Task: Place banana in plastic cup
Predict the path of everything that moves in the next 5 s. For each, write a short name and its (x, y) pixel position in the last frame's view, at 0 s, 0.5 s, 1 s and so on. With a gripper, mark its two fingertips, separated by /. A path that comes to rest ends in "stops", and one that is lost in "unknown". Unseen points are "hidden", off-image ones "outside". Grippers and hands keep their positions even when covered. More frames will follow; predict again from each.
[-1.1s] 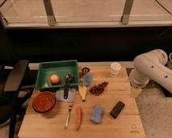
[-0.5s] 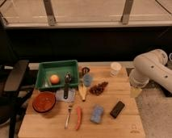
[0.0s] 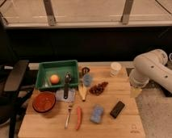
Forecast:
robot's right gripper: (132, 98)/(128, 83) (132, 98)/(128, 83) (132, 98)/(128, 83) (128, 95)/(120, 80) (115, 92)/(101, 82) (107, 91)/(93, 83) (107, 91)/(93, 83) (99, 90)/(84, 86) (98, 92)/(83, 86) (94, 93)/(80, 88) (91, 95)/(78, 90)

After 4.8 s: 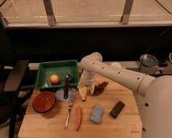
yellow banana: (83, 92) (83, 92) (83, 92) (84, 90) (84, 88) (85, 84) (88, 76) (88, 74) (89, 75) (89, 76) (87, 77)
robot's right gripper: (92, 94)/(78, 89) (89, 97)/(76, 92) (85, 97)/(79, 95) (84, 97)/(83, 97) (85, 94)/(84, 93) (87, 89)/(86, 89) (91, 80)/(90, 80) (91, 76)/(90, 75) (91, 76)/(90, 76) (93, 80)/(87, 77) (95, 85)/(81, 77)

